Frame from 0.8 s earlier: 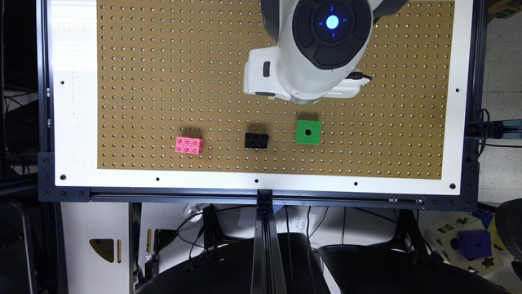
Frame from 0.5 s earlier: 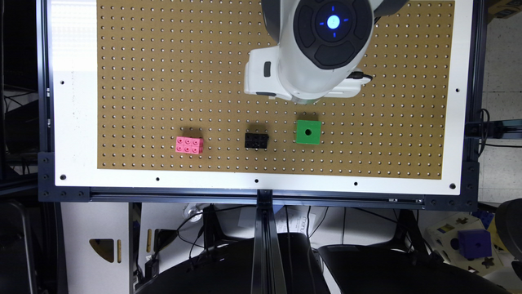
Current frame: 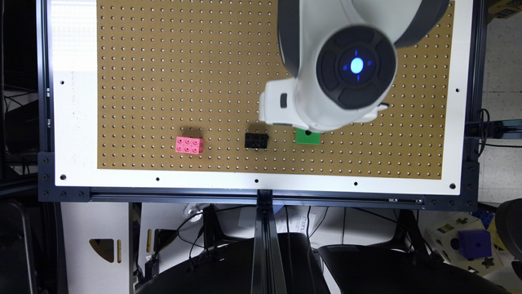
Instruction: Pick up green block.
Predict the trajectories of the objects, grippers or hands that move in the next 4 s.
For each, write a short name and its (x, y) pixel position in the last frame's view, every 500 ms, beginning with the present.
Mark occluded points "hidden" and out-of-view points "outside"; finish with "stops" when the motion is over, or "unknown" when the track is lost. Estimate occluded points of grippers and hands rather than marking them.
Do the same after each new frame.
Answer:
gripper: (305, 120) (306, 124) (317, 131) (317, 132) (312, 132) (309, 132) (310, 135) (310, 135) (317, 133)

